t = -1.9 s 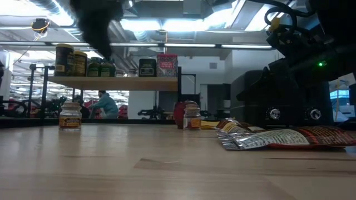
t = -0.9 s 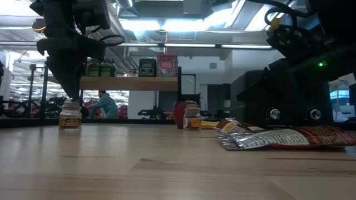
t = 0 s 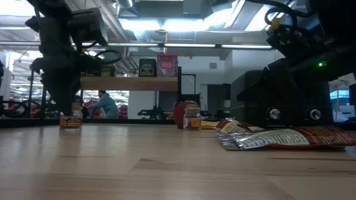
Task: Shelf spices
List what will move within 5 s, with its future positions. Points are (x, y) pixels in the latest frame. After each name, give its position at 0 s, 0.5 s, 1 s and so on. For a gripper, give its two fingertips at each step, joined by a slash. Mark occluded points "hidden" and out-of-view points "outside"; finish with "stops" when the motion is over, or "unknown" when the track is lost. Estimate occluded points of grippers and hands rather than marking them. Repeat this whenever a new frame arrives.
small glass spice jar with orange label: (71, 116) (63, 116) (50, 116) (50, 116) (50, 116) (50, 116) (60, 106) (85, 81) (110, 56) (114, 56) (113, 63)
robot's left gripper: (72, 116)/(69, 115) (84, 114)/(82, 112) (83, 113)/(82, 113) (90, 112)/(90, 110) (78, 99)/(77, 94) (54, 108)/(50, 106) (54, 116)/(50, 115) (72, 100)/(72, 97) (113, 48)/(117, 46) (114, 71)/(118, 72) (114, 72)/(120, 73)

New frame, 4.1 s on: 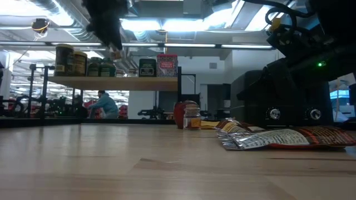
small glass spice jar with orange label: (115, 51) (114, 57) (113, 64) (112, 71) stops
small glass jar of red spice: (192, 117) (192, 117) (192, 117) (192, 117) (192, 117) (192, 117) (192, 117) (192, 117) (193, 118) (192, 118) (180, 96)
robot's left gripper: (116, 50)/(120, 49) (113, 72)/(118, 73) (114, 72)/(120, 73) (114, 71)/(120, 73) (125, 54)/(131, 54) (161, 32)/(164, 28) (195, 74)/(198, 72) (194, 101)/(198, 103) (192, 111)/(196, 114) (196, 112)/(200, 113) (196, 97)/(200, 97)

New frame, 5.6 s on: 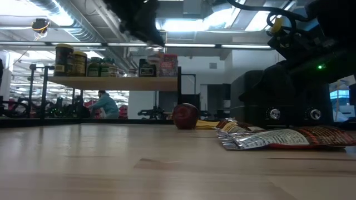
small glass jar of red spice: (155, 53) (133, 62) (122, 69) (123, 70) (123, 71) (123, 71) (123, 71) (123, 71) (123, 71) hidden hidden
orange taco seasoning packet: (292, 138) (292, 138) (292, 138) (292, 138) (292, 138) (292, 138) (292, 138) (292, 138) (292, 138) (299, 138) (302, 141)
robot's left gripper: (160, 46)/(164, 45) (130, 52)/(136, 54) (124, 65)/(130, 68) (125, 64)/(132, 66) (125, 65)/(135, 69) (135, 38)/(144, 38) (132, 46)/(137, 44) (137, 64)/(138, 59) (136, 65)/(137, 59) (169, 87)/(171, 81) (185, 114)/(188, 108)
robot's right gripper: (240, 94)/(248, 91) (240, 94)/(248, 91) (241, 94)/(248, 92) (241, 94)/(248, 91) (241, 94)/(248, 91) (241, 94)/(248, 91) (236, 85)/(243, 84) (213, 74)/(213, 68) (268, 93)/(253, 91) (338, 131)/(308, 122) outside/(333, 110)

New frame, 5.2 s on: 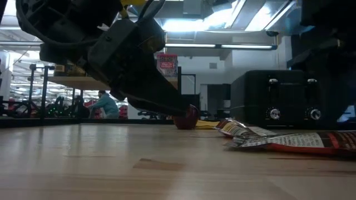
orange taco seasoning packet: (300, 143) (243, 141) (216, 141) (210, 140) (196, 133) (182, 129) (167, 133) (155, 138) (152, 137) (147, 135) (142, 129)
robot's left gripper: (184, 114)/(186, 107) (177, 124)/(179, 120) (157, 135)/(151, 139) (161, 124)/(142, 142) (165, 121)/(142, 143) (190, 70)/(179, 89) (189, 55)/(183, 66) (146, 83)/(145, 76) (121, 127)/(127, 124) (124, 134)/(130, 131) (132, 131)/(135, 120)
robot's right gripper: outside/(337, 113) (292, 143)/(263, 125) (266, 146)/(245, 127) (263, 145)/(242, 124) (229, 140)/(217, 123) (221, 139)/(212, 122) (201, 125)/(199, 113) (201, 124)/(198, 112) (172, 90)/(169, 89) (164, 139)/(166, 125) (164, 141)/(166, 126)

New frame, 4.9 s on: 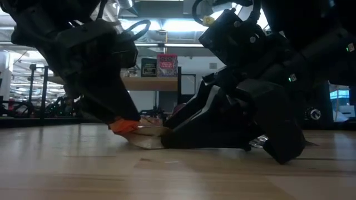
orange taco seasoning packet: (142, 133) (139, 113) (136, 93) (129, 38) (105, 43) (93, 51) (93, 61) (93, 63) (92, 63) (90, 62) (89, 62)
robot's left gripper: (131, 132)/(134, 121) (146, 115)/(150, 101) (139, 100)/(139, 100) (130, 30)/(130, 30) (107, 35)/(107, 35) (96, 45)/(96, 45) (100, 57)/(100, 57) (94, 58)/(97, 60) (95, 37)/(100, 41) (128, 24)/(131, 19) (167, 66)/(169, 61)
robot's right gripper: (163, 141)/(166, 125) (165, 143)/(167, 127) (188, 117)/(187, 99) (210, 103)/(207, 89) (205, 101)/(203, 87) (203, 103)/(200, 91) (203, 104)/(199, 91) (203, 105)/(199, 92) (203, 104)/(199, 92) (229, 79)/(219, 71) (278, 118)/(264, 106)

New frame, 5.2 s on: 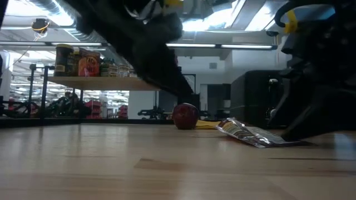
shiny foil taco seasoning packet: (259, 133) (255, 134) (253, 137) (253, 138) (251, 138) (240, 136) (244, 141) (245, 143) (235, 139) (216, 130) (197, 122)
robot's left gripper: (187, 93)/(190, 90) (204, 128)/(211, 129) (204, 133)/(210, 135) (204, 135)/(210, 136) (211, 114)/(218, 112) (207, 139)/(215, 140) (206, 138)/(214, 138) (211, 118)/(219, 116) (217, 120)/(224, 117) (216, 137)/(224, 135) (215, 138)/(224, 136)
robot's right gripper: (285, 133)/(271, 121) (285, 134)/(270, 123) (281, 119)/(260, 114) (312, 125)/(281, 111) (294, 153)/(265, 128) (284, 149)/(255, 122) (284, 151)/(252, 121) (280, 149)/(249, 119) (280, 148)/(248, 118) (258, 138)/(231, 110) (225, 122)/(209, 102)

